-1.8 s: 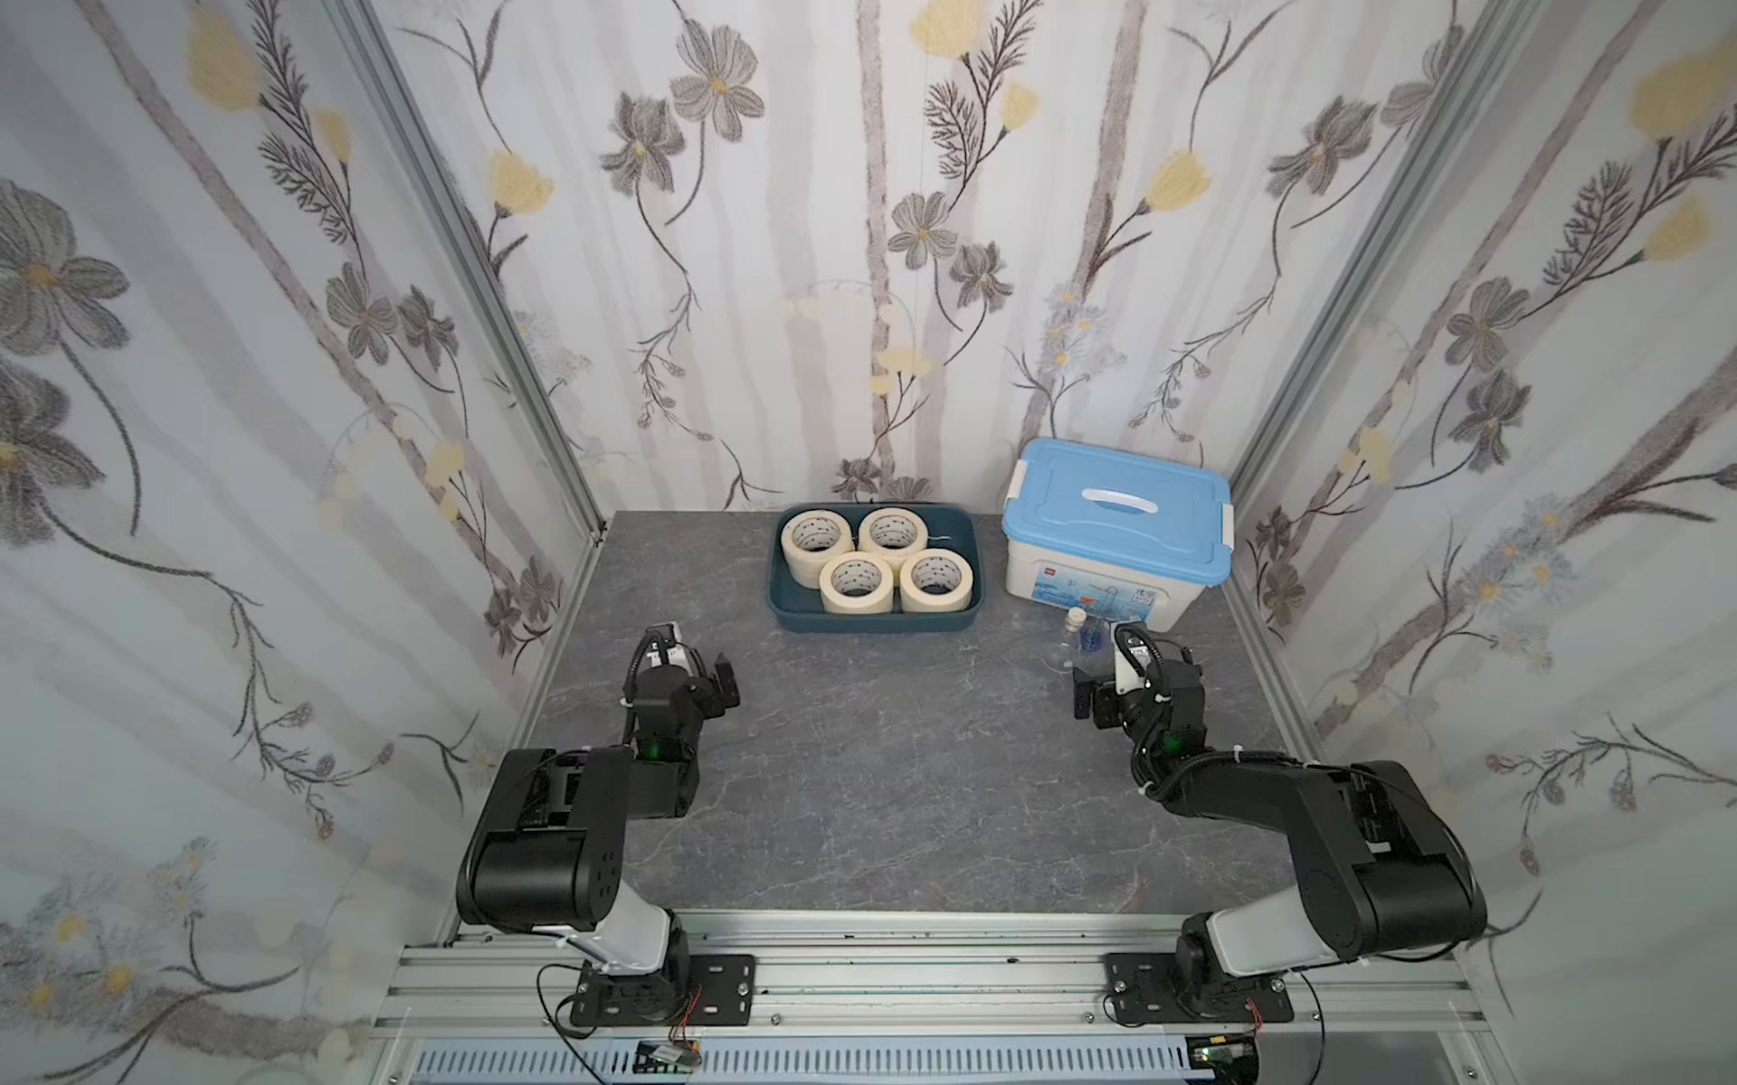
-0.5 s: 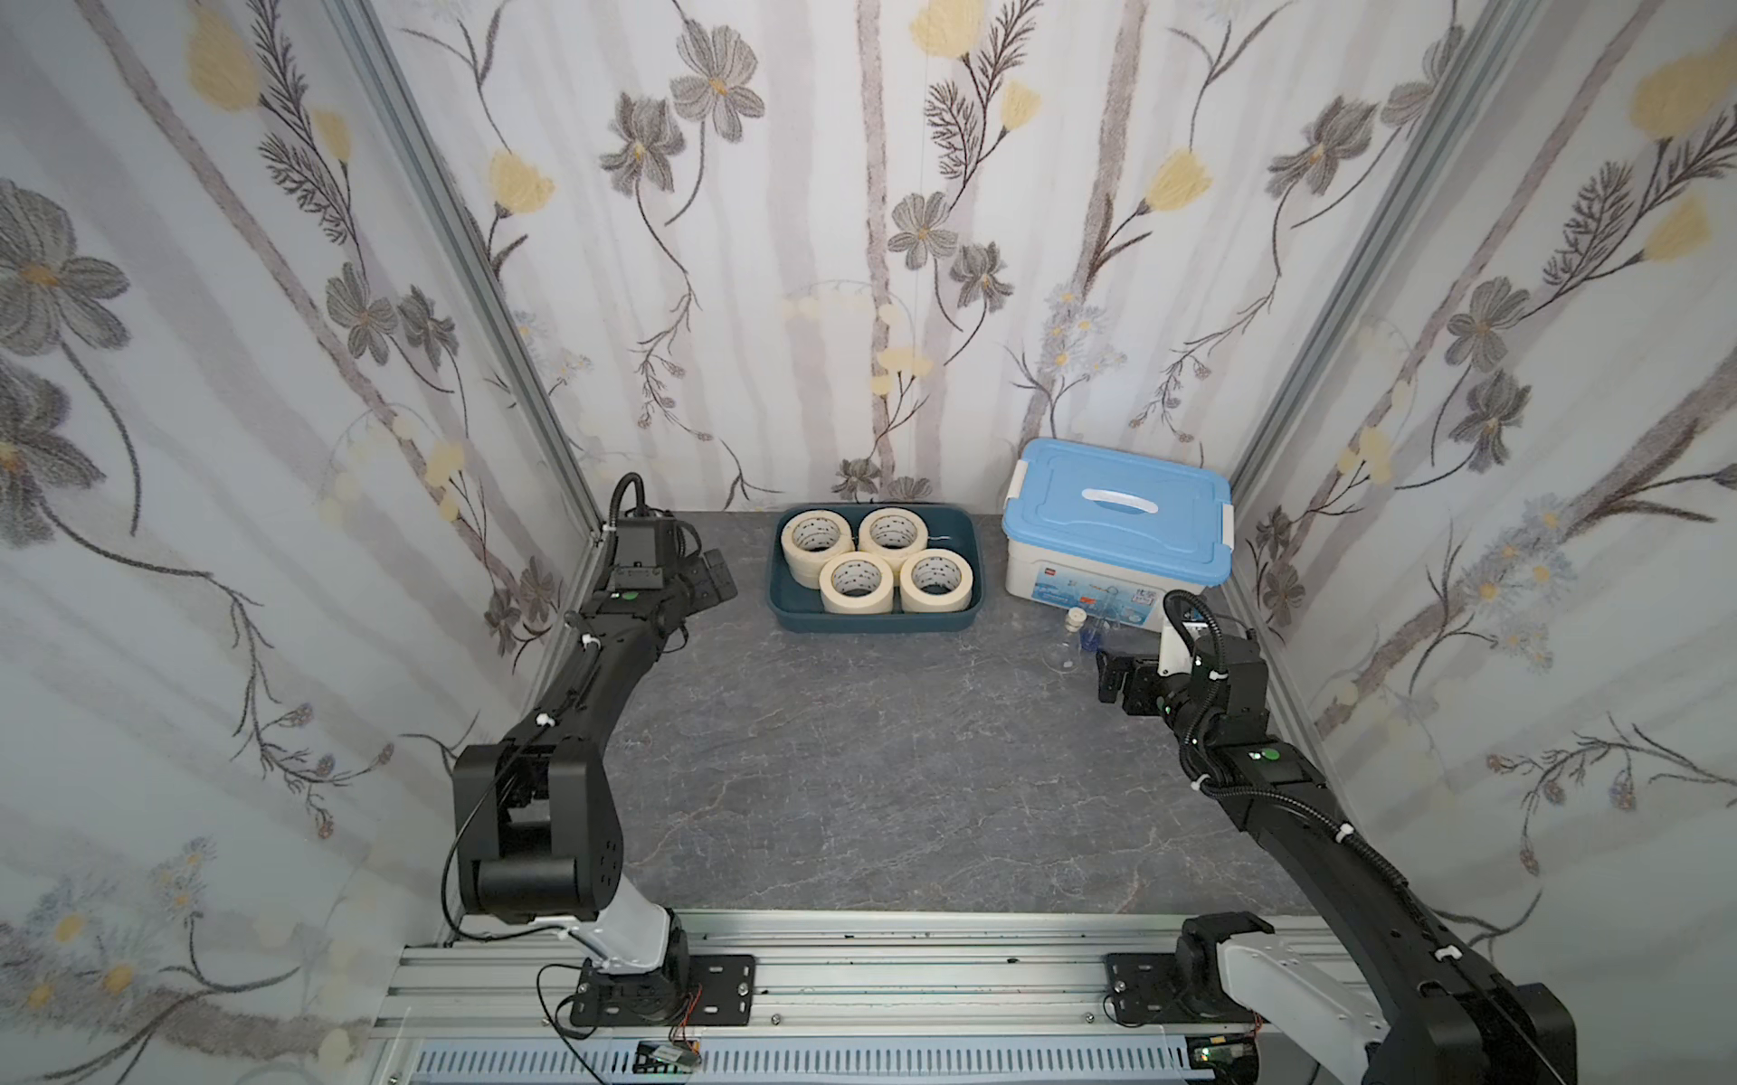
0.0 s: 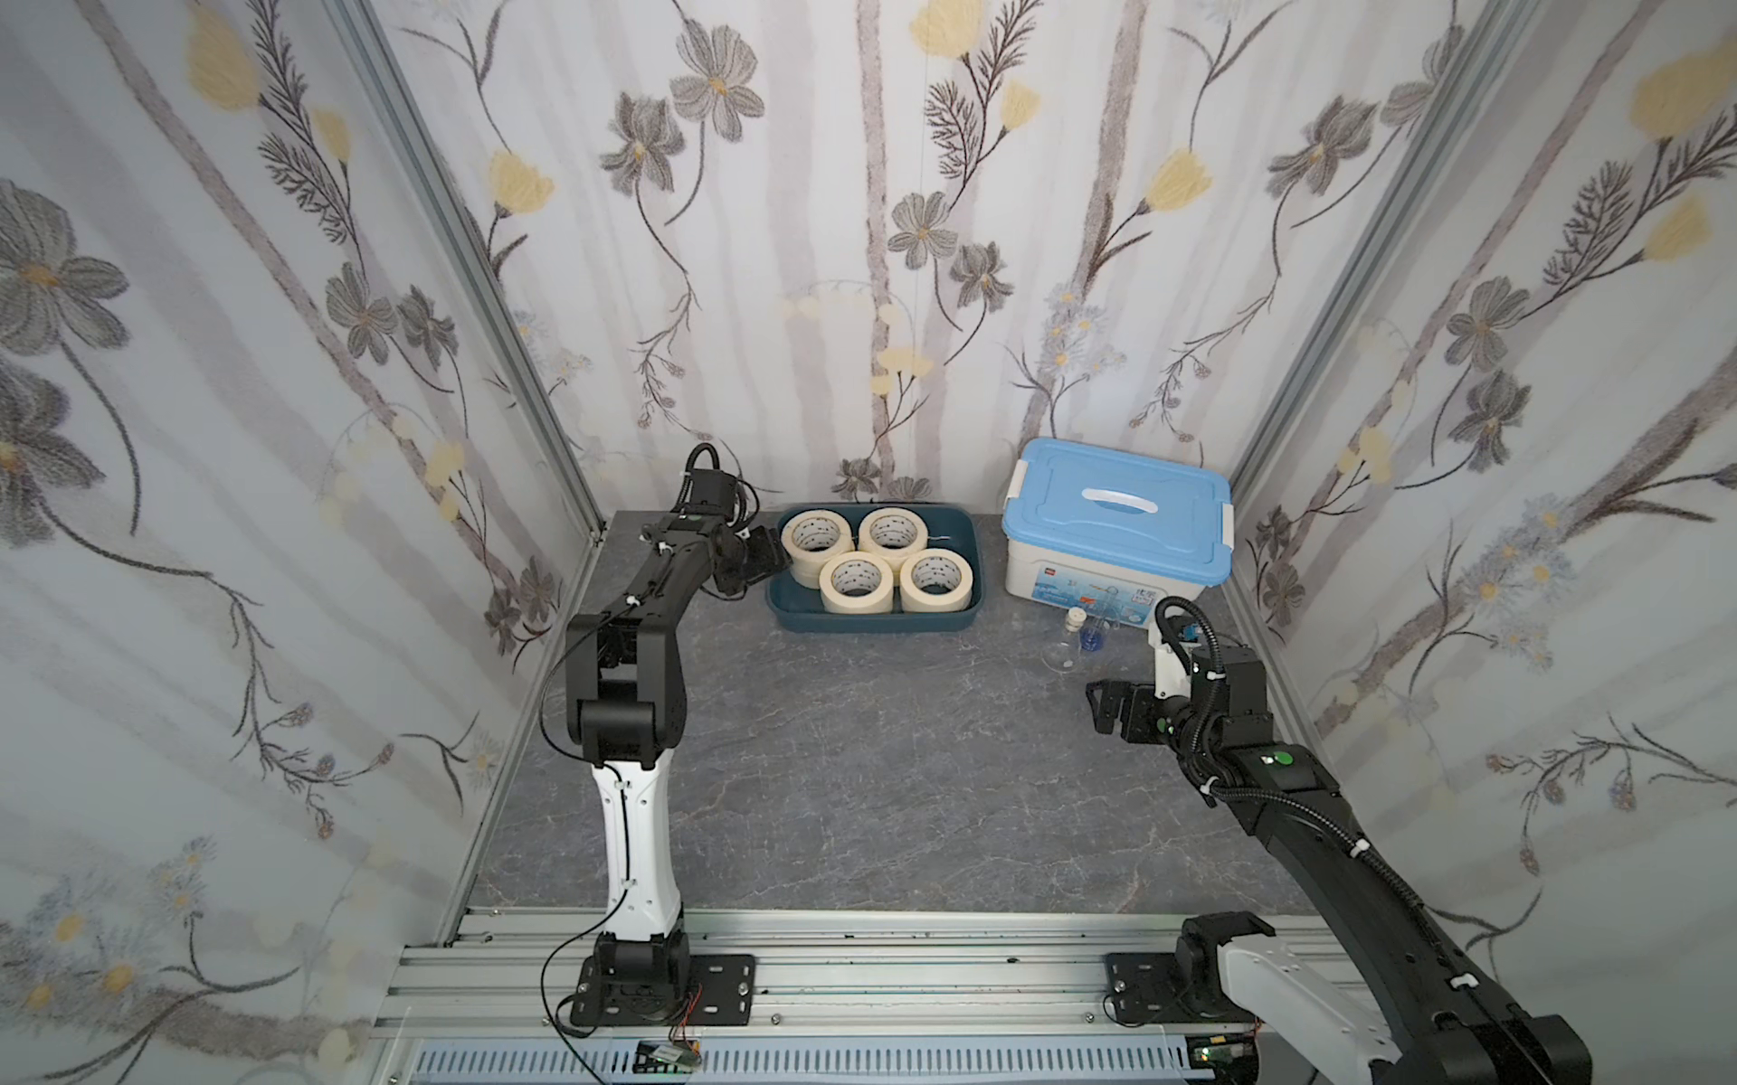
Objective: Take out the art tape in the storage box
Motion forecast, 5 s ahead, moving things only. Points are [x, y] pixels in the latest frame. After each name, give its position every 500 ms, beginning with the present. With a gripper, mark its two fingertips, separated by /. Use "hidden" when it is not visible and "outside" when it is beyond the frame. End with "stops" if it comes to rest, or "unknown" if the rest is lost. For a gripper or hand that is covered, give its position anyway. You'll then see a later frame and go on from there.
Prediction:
teal plastic tray: [874, 567] [874, 569] [879, 589] [911, 623] [934, 639] stops
cream tape roll: [858, 580] [856, 582] [860, 603] [891, 637] [912, 654] [915, 656] [915, 656] [915, 656] [913, 651] [902, 638] [837, 686]
cream tape roll: [858, 594] [856, 596] [860, 616] [891, 650] [912, 667] stops
cream tape roll: [936, 578] [934, 580] [940, 598] [975, 638] [999, 656] stops
cream tape roll: [934, 591] [934, 593] [939, 612] [973, 652] [996, 670] stops
left gripper: [771, 537]/[782, 567] [773, 566]/[780, 579] [777, 601]/[782, 606] [803, 632]/[810, 637] [821, 647]/[831, 653] [826, 645]/[845, 643] [850, 652]/[873, 647] [873, 661]/[895, 656] [877, 657]/[890, 652] [864, 644]/[878, 641] [800, 691]/[815, 688]

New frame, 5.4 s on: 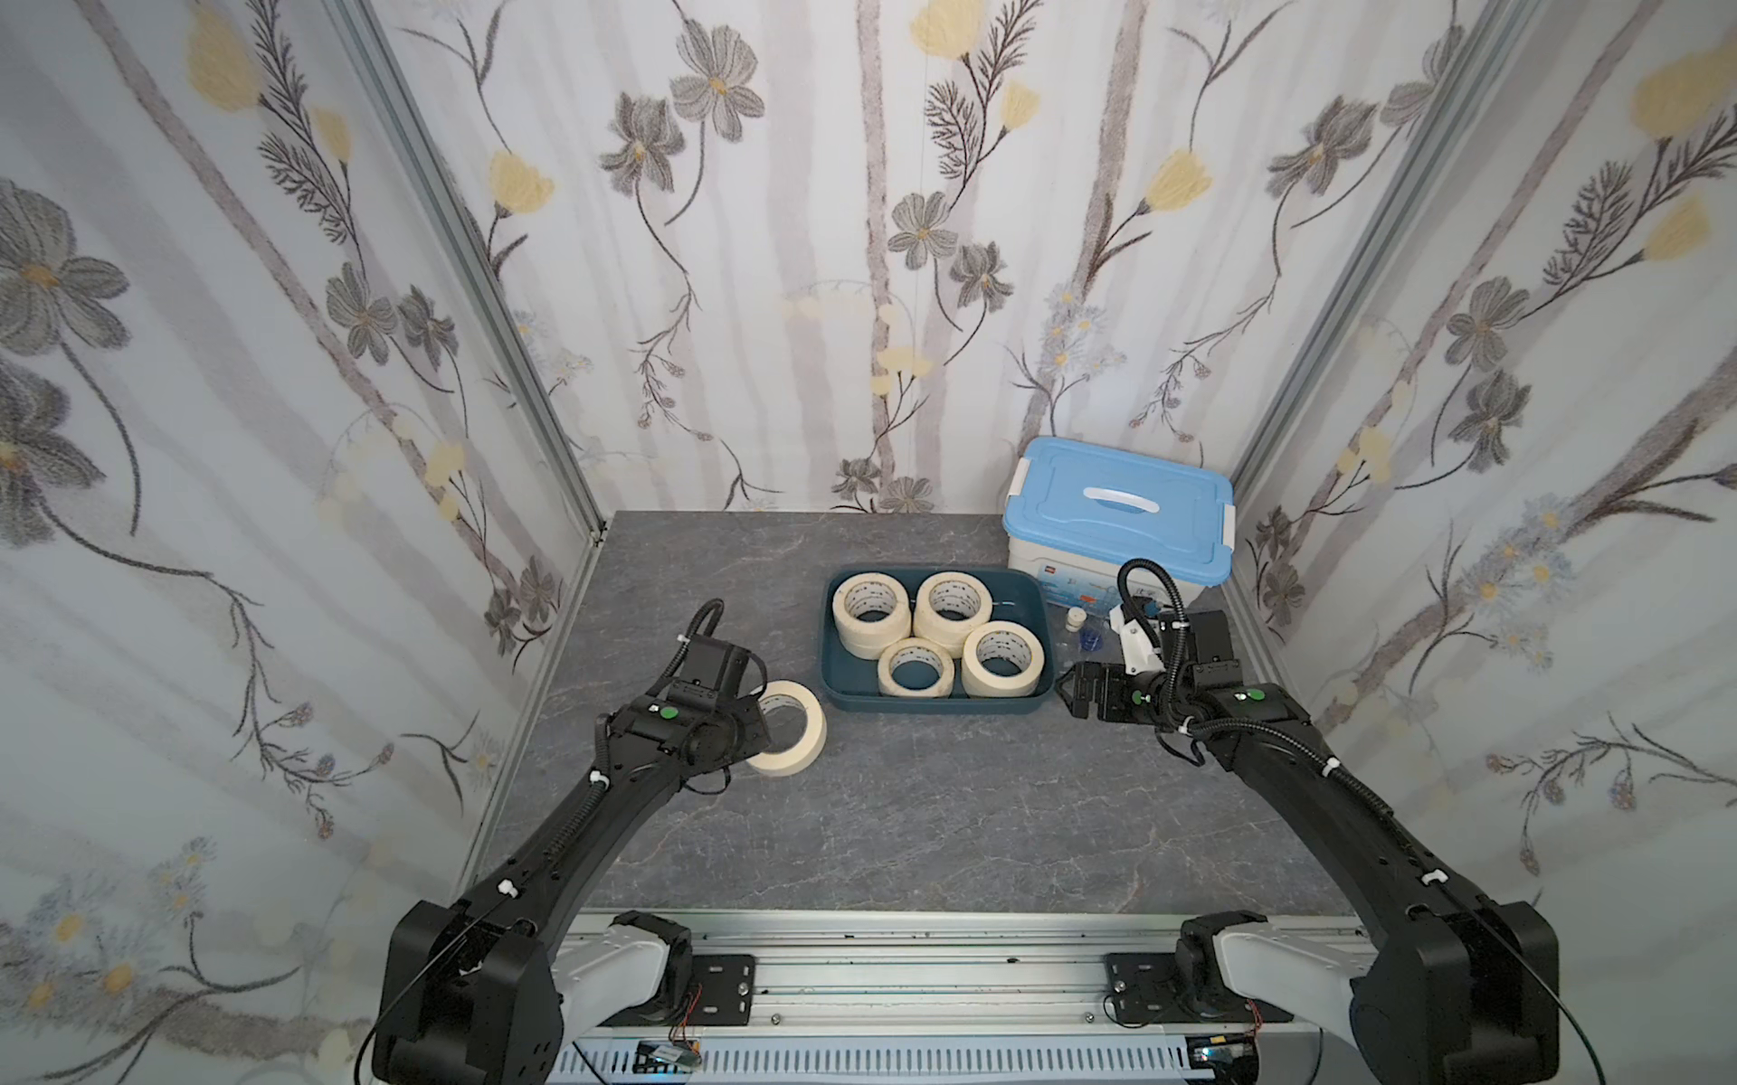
left gripper: [746, 732]/[763, 730] [745, 745]/[762, 742] [746, 749]/[769, 745] [757, 719]/[781, 729] [775, 665]/[793, 700] [838, 621]/[850, 664] [885, 628]/[902, 650] [884, 655]/[907, 659] stops

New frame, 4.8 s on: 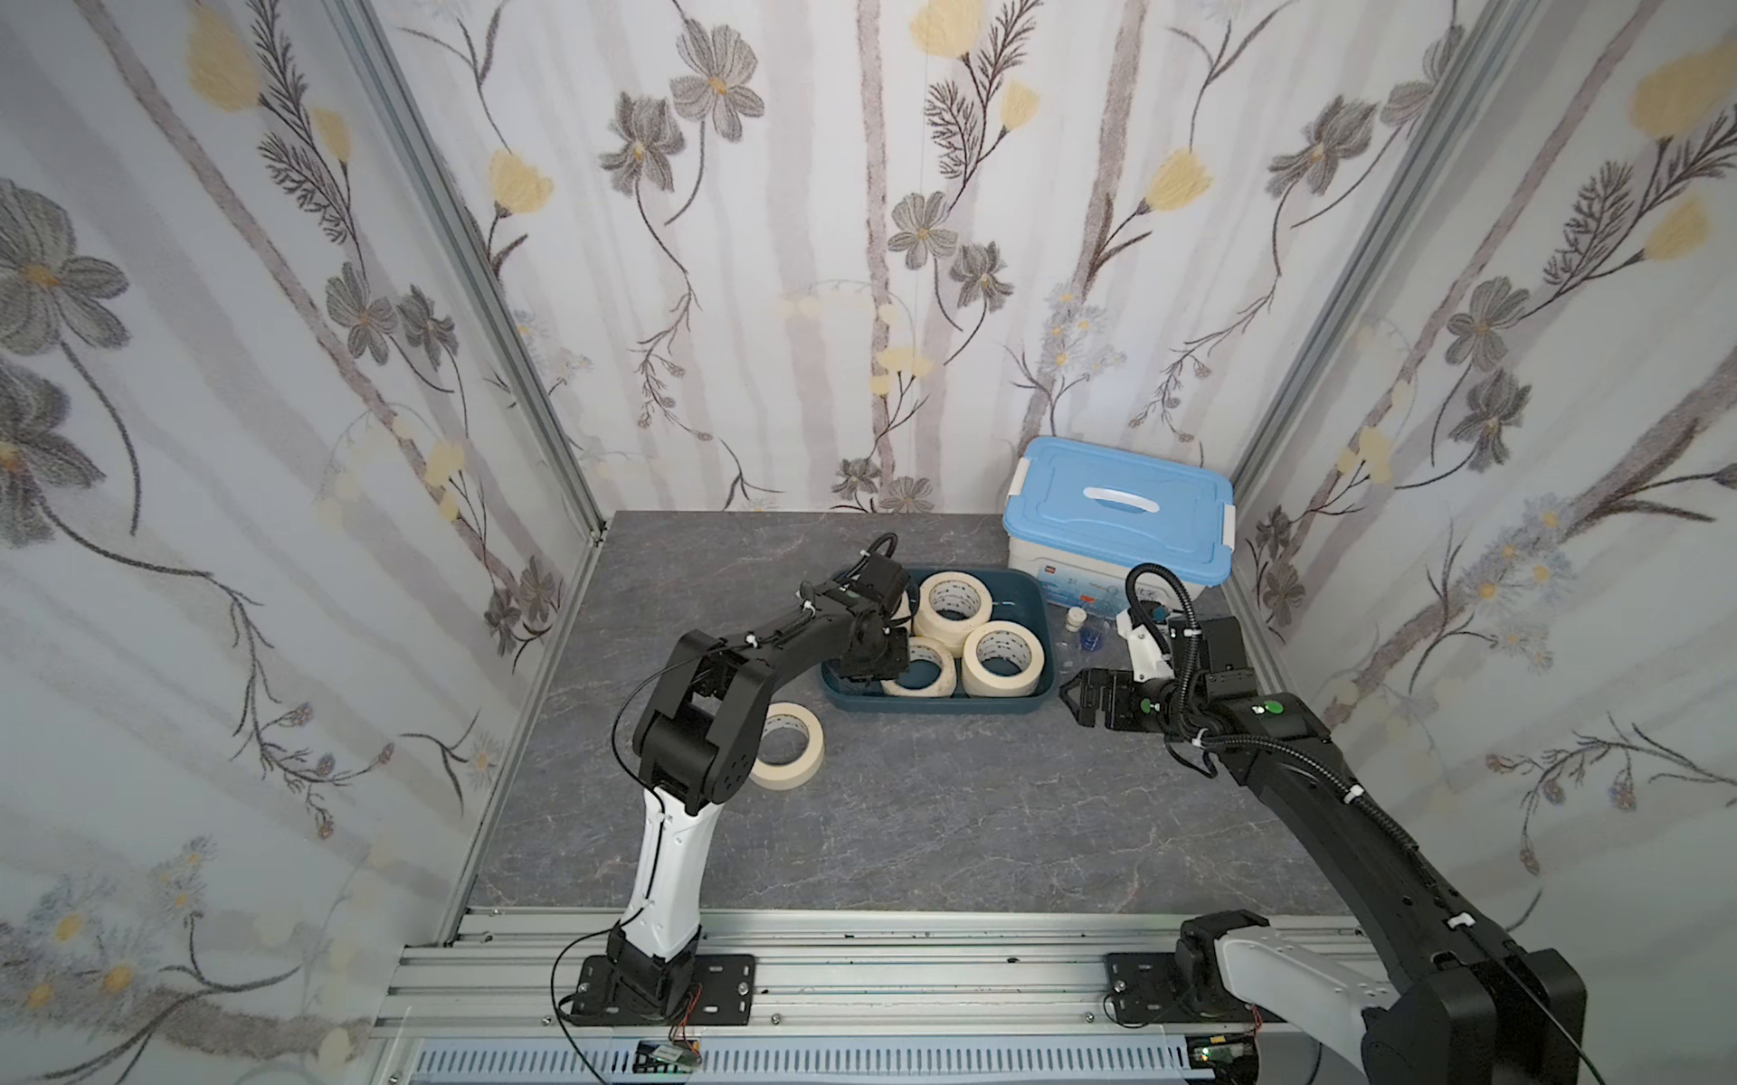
cream tape roll: [917, 670] [923, 661] [923, 654] [897, 697] [880, 735] [881, 747] stops
left gripper: [882, 673]/[898, 667] [887, 663]/[904, 658] [887, 657]/[904, 651] [862, 702]/[878, 697] [845, 740]/[864, 735] [848, 751]/[867, 746] [855, 751]/[874, 746] [858, 751]/[877, 746] [853, 748]/[879, 743] [848, 741]/[876, 735] [839, 727]/[860, 722]
right gripper: [1064, 684]/[1080, 724] [1064, 686]/[1080, 727] [1064, 686]/[1080, 727] [1064, 686]/[1078, 727] [1061, 681]/[1075, 722] [1059, 681]/[1075, 722] [1059, 681]/[1075, 722] [1059, 684]/[1075, 724] [1059, 684]/[1075, 724] [1054, 682]/[1070, 722] [1031, 673]/[1048, 711]

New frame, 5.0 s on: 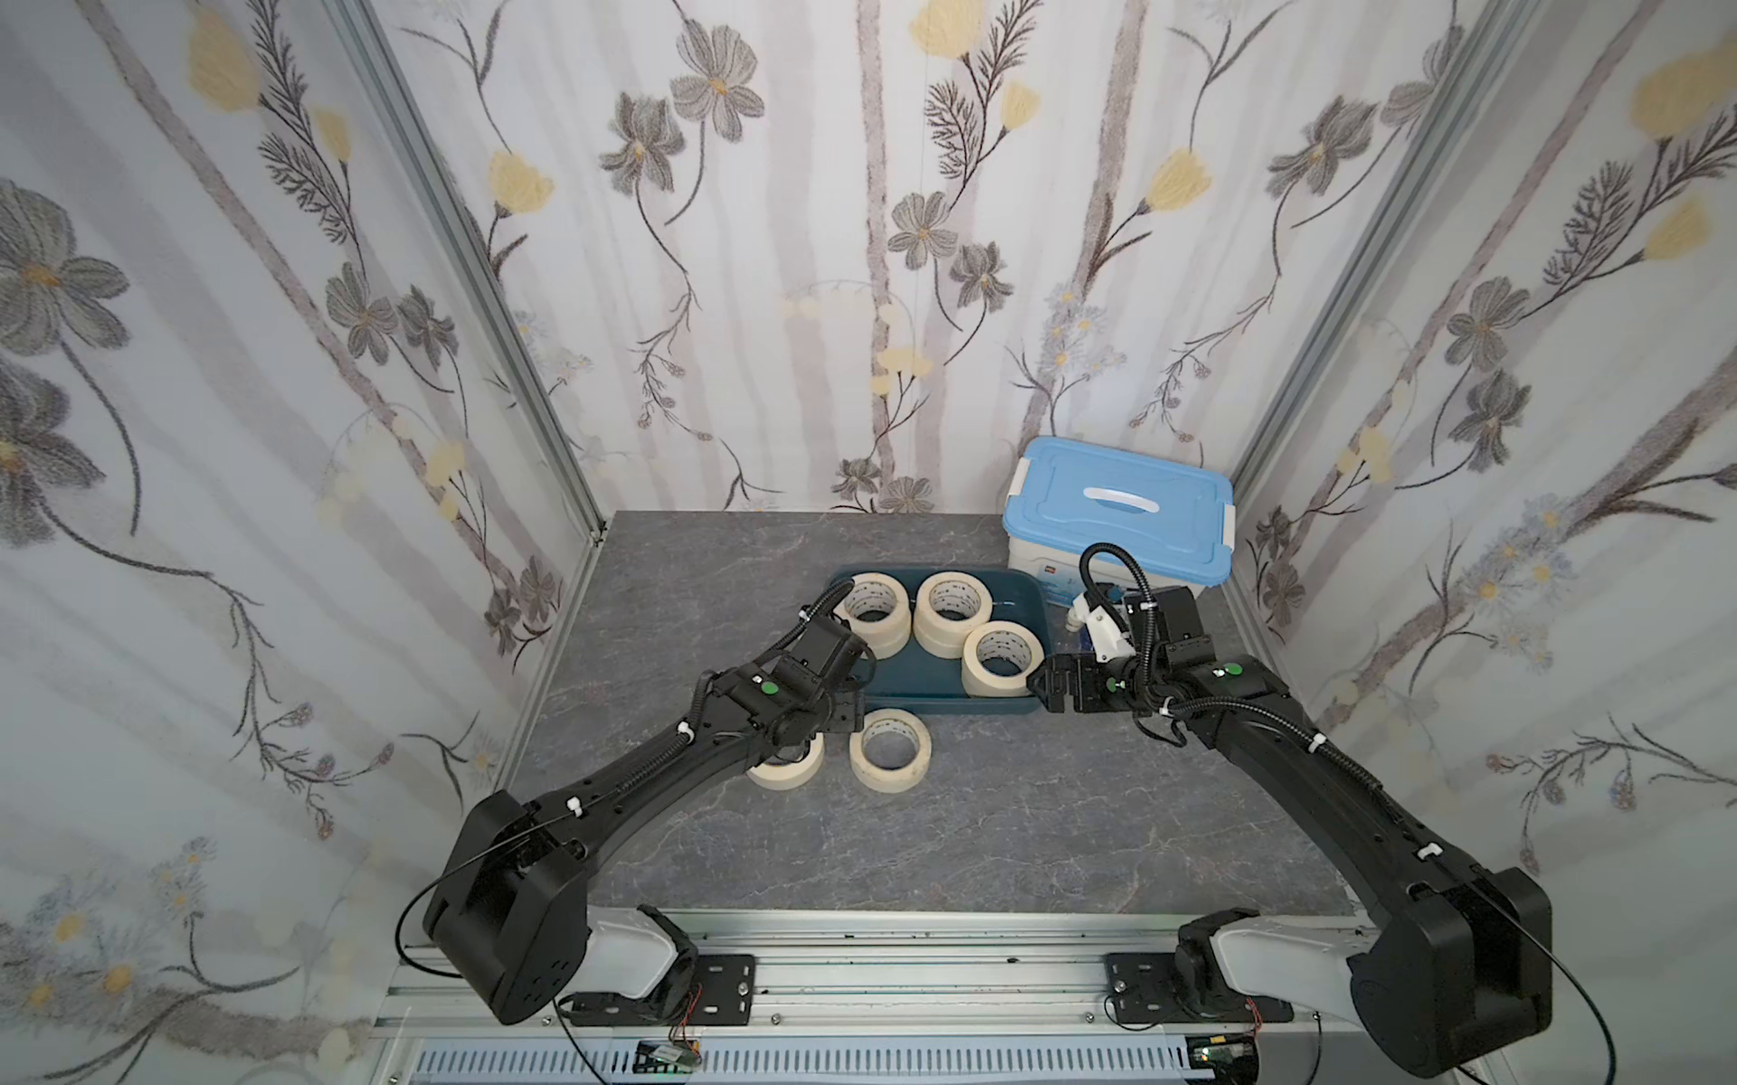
cream tape roll: [1002, 656] [1002, 656] [1002, 656] [1002, 656] [1003, 656] [1007, 656] [1007, 654] [1012, 684] [997, 739] [990, 757] [988, 757]
left gripper: [839, 727]/[860, 722] [825, 732]/[850, 727] [806, 694]/[817, 746] [791, 699]/[803, 754] [784, 703]/[798, 757] [784, 703]/[798, 757] [790, 697]/[803, 751] [792, 681]/[803, 735] [781, 672]/[796, 726] [774, 672]/[791, 726] [768, 678]/[787, 730]
right gripper: [1031, 673]/[1048, 711] [974, 662]/[993, 692] [964, 662]/[980, 686] [960, 671]/[978, 683] [966, 675]/[981, 676] [972, 675]/[982, 670] [977, 673]/[988, 667] [988, 708]/[1002, 700] [972, 764]/[985, 756] [962, 779]/[976, 771] [958, 781]/[972, 773]

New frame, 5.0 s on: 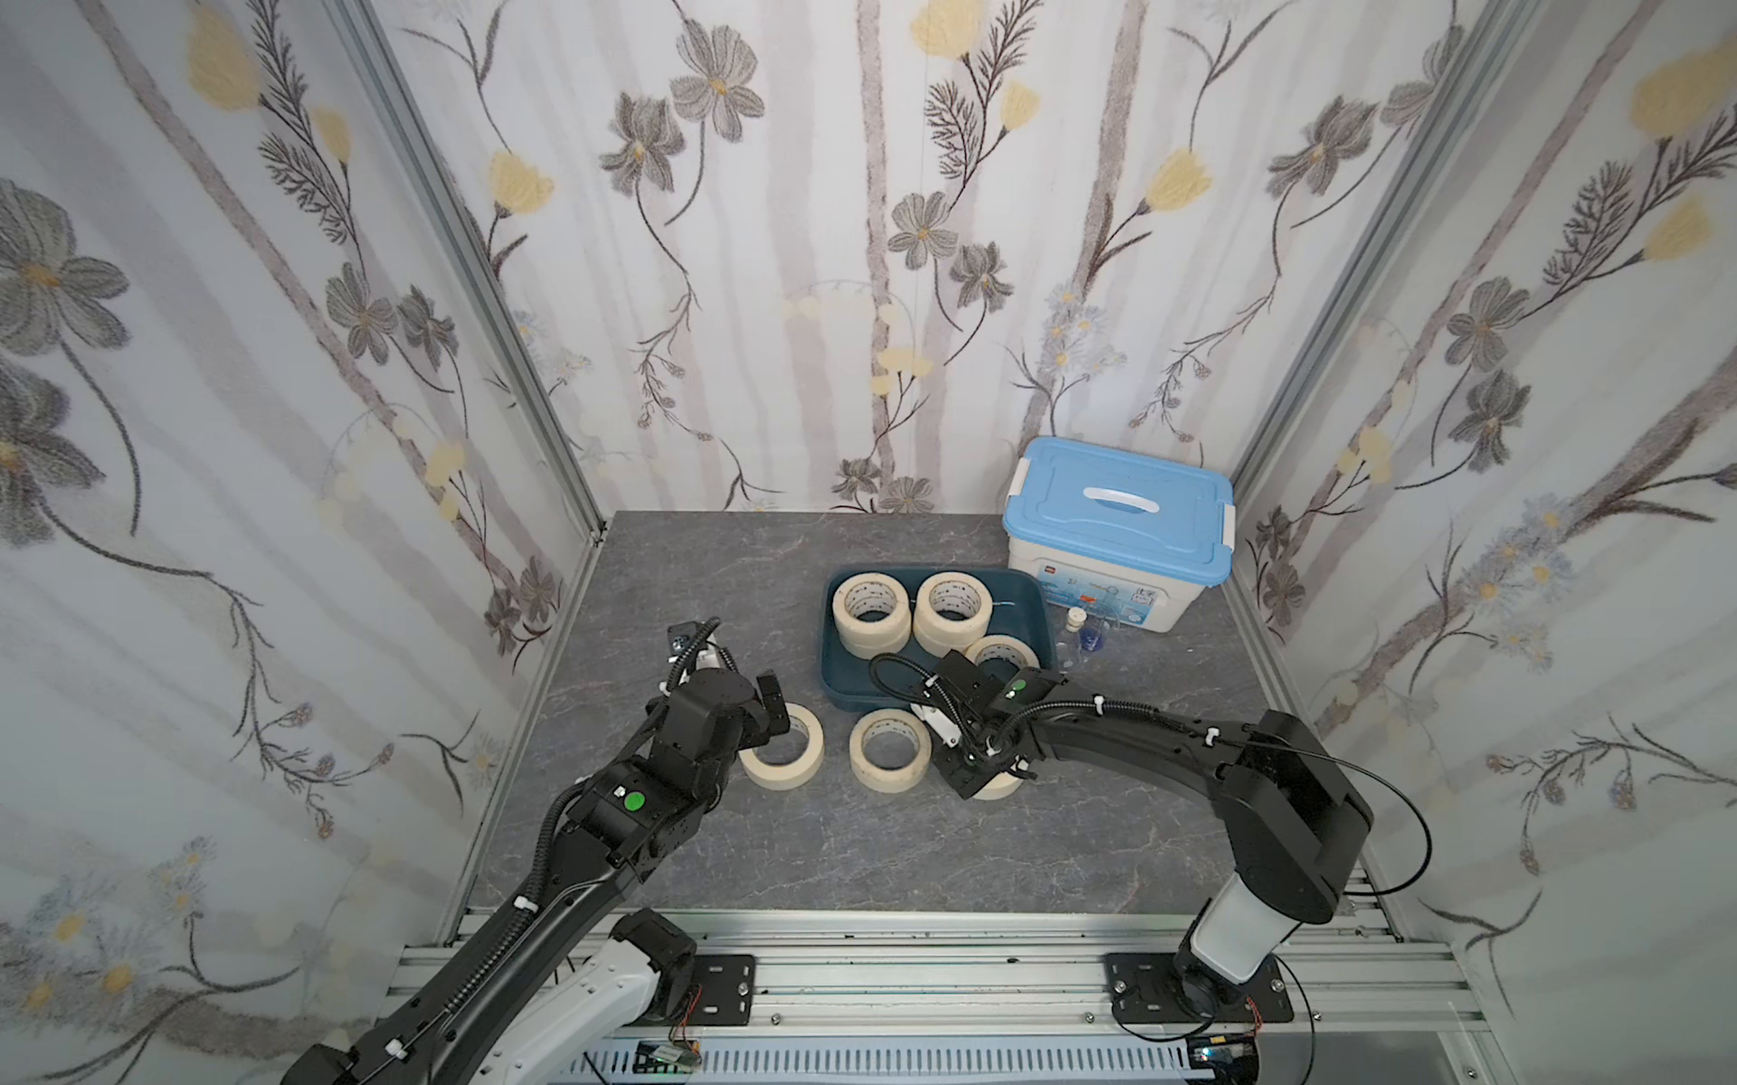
right gripper: [958, 781]/[972, 773] [959, 778]/[975, 769] [961, 768]/[981, 763] [963, 742]/[983, 750] [958, 708]/[980, 730] [956, 674]/[975, 692] [958, 681]/[977, 681] [964, 684]/[977, 678] [966, 684]/[980, 678] [971, 679]/[984, 674] [979, 675]/[992, 670]

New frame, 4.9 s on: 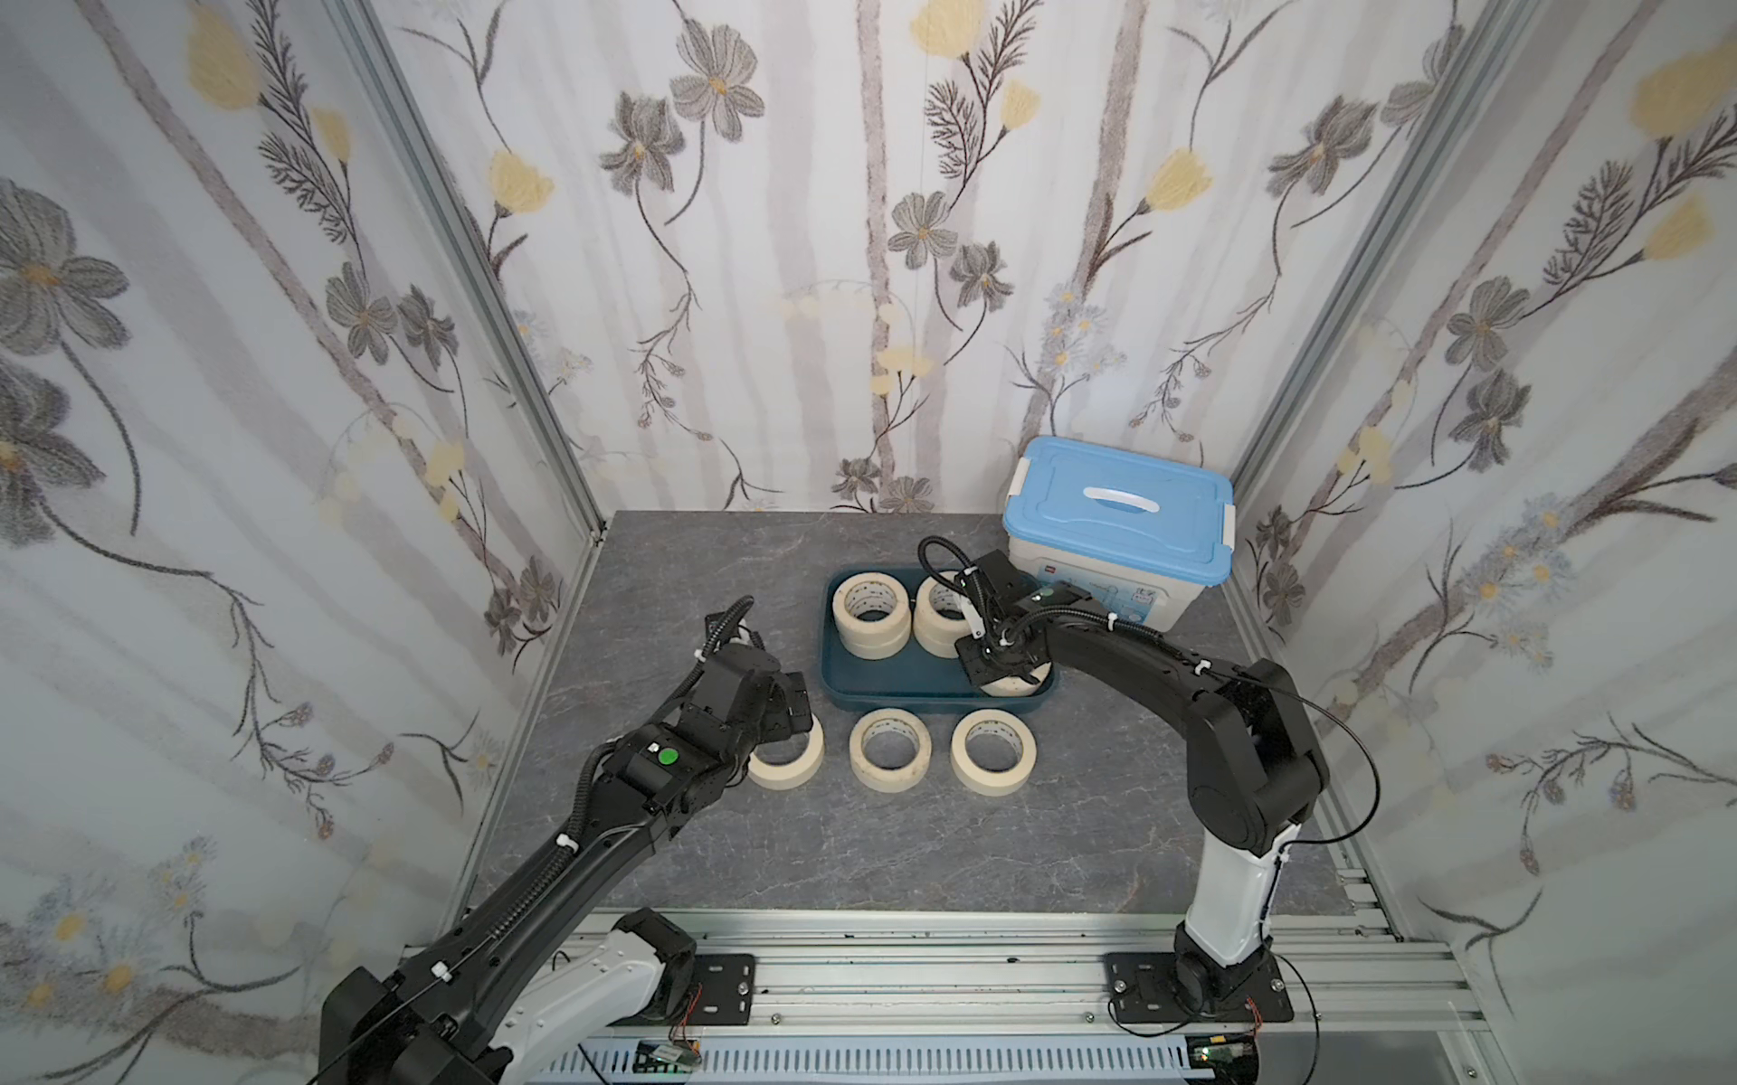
cream tape roll: [1010, 659] [1030, 655] [1067, 688] [1096, 730] [1095, 741] stops
left gripper: [795, 675]/[809, 727] [800, 673]/[813, 725] [807, 670]/[819, 721] [814, 665]/[828, 716] [816, 661]/[830, 712] [817, 659]/[830, 711] [817, 659]/[830, 711] [818, 657]/[831, 709] [830, 640]/[840, 691] [868, 599]/[870, 649] [898, 575]/[896, 621]
right gripper: [974, 675]/[988, 670] [997, 673]/[1011, 668] [1034, 705]/[1048, 698] [1064, 746]/[1077, 738] [1060, 753]/[1074, 745] [1057, 758]/[1071, 750] [1053, 759]/[1069, 751] [1050, 758]/[1070, 748] [1051, 748]/[1072, 746] [1054, 725]/[1070, 748] [1059, 730]/[1075, 762]

